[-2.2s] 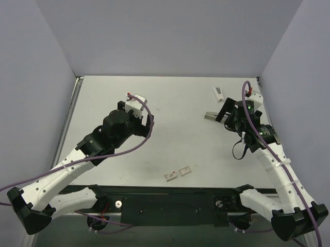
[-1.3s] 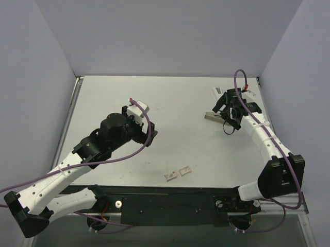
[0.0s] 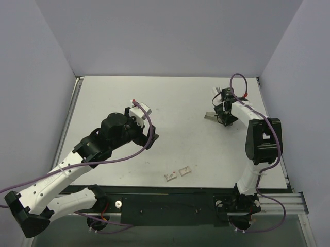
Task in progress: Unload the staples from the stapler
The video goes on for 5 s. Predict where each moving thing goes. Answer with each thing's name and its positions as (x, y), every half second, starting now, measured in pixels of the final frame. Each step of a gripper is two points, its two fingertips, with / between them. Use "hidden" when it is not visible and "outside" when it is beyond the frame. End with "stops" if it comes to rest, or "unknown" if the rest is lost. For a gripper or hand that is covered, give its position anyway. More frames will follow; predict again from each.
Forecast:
large beige stapler: (218, 118) (218, 118) (217, 118) (217, 120) (217, 123) (213, 125) (201, 128) (188, 135) (180, 140) (179, 139) (178, 138)
robot's left gripper: (143, 123)/(158, 135) (144, 124)/(159, 136) (144, 125)/(159, 136) (145, 125)/(159, 136) (145, 125)/(159, 136) (150, 127)/(164, 136) (160, 129)/(172, 135) (167, 132)/(177, 135) (168, 129)/(177, 133) (169, 129)/(176, 132) (170, 126)/(175, 129)
robot's right gripper: (219, 115)/(224, 123) (220, 117)/(224, 124) (221, 117)/(223, 120) (222, 118)/(222, 119) (222, 124)/(222, 125) (221, 121)/(222, 122) (205, 126)/(206, 126) (191, 133)/(192, 133) (181, 141)/(183, 140) (183, 137)/(184, 137) (181, 137)/(182, 137)

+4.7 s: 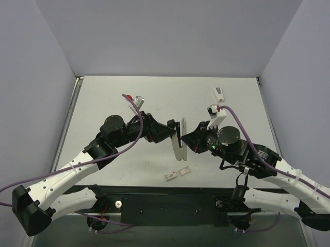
large beige stapler: (178, 138) (177, 138) (177, 138) (176, 138) (175, 146) (174, 155) (169, 165) (167, 170) (166, 172) (167, 174) (167, 177)
robot's left gripper: (169, 127)/(176, 130) (170, 126)/(175, 129) (171, 125)/(174, 127) (171, 125)/(173, 126) (171, 128)/(174, 130) (172, 138)/(174, 141) (171, 151)/(171, 156) (170, 157)/(169, 163) (169, 158)/(168, 164) (170, 160)/(168, 165) (170, 163)/(169, 169)
robot's right gripper: (182, 137)/(183, 137) (181, 137)/(182, 136) (180, 136)/(181, 136) (179, 136)/(180, 136) (182, 138)/(186, 137) (194, 137)/(203, 132) (181, 152)/(188, 142) (176, 162)/(179, 152) (173, 165)/(175, 157) (174, 167)/(175, 161) (174, 169)/(175, 165)

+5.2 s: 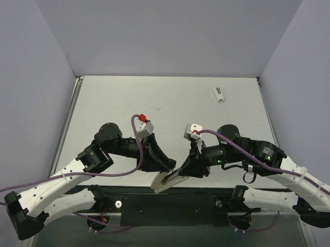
large beige stapler: (168, 178) (171, 172) (173, 165) (175, 158) (173, 151) (172, 148) (170, 148) (169, 148) (168, 145) (164, 140) (159, 134)
robot's left gripper: (171, 163)/(170, 169) (173, 159)/(173, 165) (176, 150)/(176, 155) (176, 142)/(177, 147) (173, 137)/(176, 141) (170, 132)/(173, 136) (170, 130)/(174, 135) (169, 130)/(173, 134) (166, 127)/(170, 130) (161, 122)/(166, 124) (155, 109)/(159, 111)
robot's right gripper: (179, 173)/(180, 169) (184, 174)/(185, 171) (188, 166)/(192, 158) (197, 140)/(198, 139) (185, 127)/(186, 127) (182, 125)/(183, 125) (177, 125)/(179, 125) (176, 132)/(177, 132) (177, 132)/(178, 132) (167, 129)/(167, 129) (161, 134)/(162, 134)

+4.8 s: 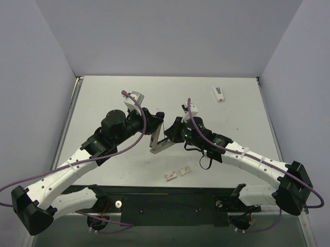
large beige stapler: (160, 136) (156, 131) (156, 129) (156, 127) (155, 122) (151, 123) (150, 126) (150, 130) (149, 135) (150, 146) (150, 145)
small strip of metal staples: hidden hidden (167, 160) (180, 155) (180, 155) (180, 155) hidden hidden (180, 155) (180, 155) hidden
robot's left gripper: (157, 116)/(162, 118) (154, 100)/(159, 102) (157, 99)/(162, 100) (156, 99)/(161, 100) (150, 98)/(155, 99) (142, 100)/(147, 101) (139, 102)/(144, 103) (134, 108)/(139, 107) (136, 115)/(139, 114) (137, 123)/(141, 123) (137, 123)/(141, 122)
robot's right gripper: (164, 132)/(165, 132) (158, 138)/(158, 138) (156, 134)/(157, 134) (157, 133)/(157, 133) (161, 130)/(162, 130) (177, 131)/(178, 131) (177, 150)/(178, 150) (171, 151)/(172, 151) (168, 138)/(169, 138) (174, 139)/(175, 139) (176, 156)/(177, 156)

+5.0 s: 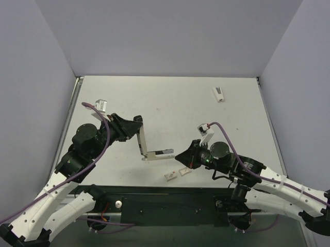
large beige stapler: (150, 145) (148, 141) (144, 135) (150, 141) (160, 149) (166, 155) (171, 155) (174, 153) (173, 143) (159, 118) (149, 105)
robot's left gripper: (137, 123)/(141, 122) (135, 120)/(139, 119) (136, 123)/(140, 123) (145, 127)/(148, 127) (160, 133)/(161, 136) (167, 143)/(167, 148) (175, 148)/(174, 154) (176, 148)/(176, 155) (171, 130)/(175, 134) (156, 102)/(162, 103) (145, 101)/(150, 101)
robot's right gripper: (176, 157)/(176, 157) (165, 163)/(166, 163) (160, 145)/(161, 145) (168, 139)/(169, 138) (174, 154)/(174, 153) (170, 157)/(170, 156) (170, 164)/(170, 163) (176, 164)/(176, 163) (191, 142)/(193, 140) (200, 140)/(205, 139) (202, 141)/(208, 141)

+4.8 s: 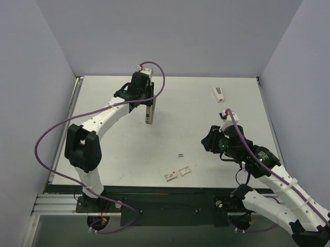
large beige stapler: (150, 104) (146, 107) (143, 110) hidden hidden hidden hidden hidden hidden hidden hidden
robot's left gripper: (147, 99)/(153, 100) (140, 103)/(145, 103) (136, 104)/(147, 105) (136, 93)/(151, 93) (149, 121)/(164, 125) (144, 123)/(160, 127) (145, 126)/(160, 131) (148, 127)/(162, 132) stops
robot's right gripper: (203, 141)/(208, 141) (204, 141)/(210, 141) (207, 135)/(214, 136) (208, 120)/(218, 122) (219, 104)/(229, 108) (222, 96)/(231, 100) (224, 93)/(232, 97) (221, 90)/(229, 94) (219, 90)/(226, 94) (220, 93)/(226, 97) (221, 94)/(222, 95)

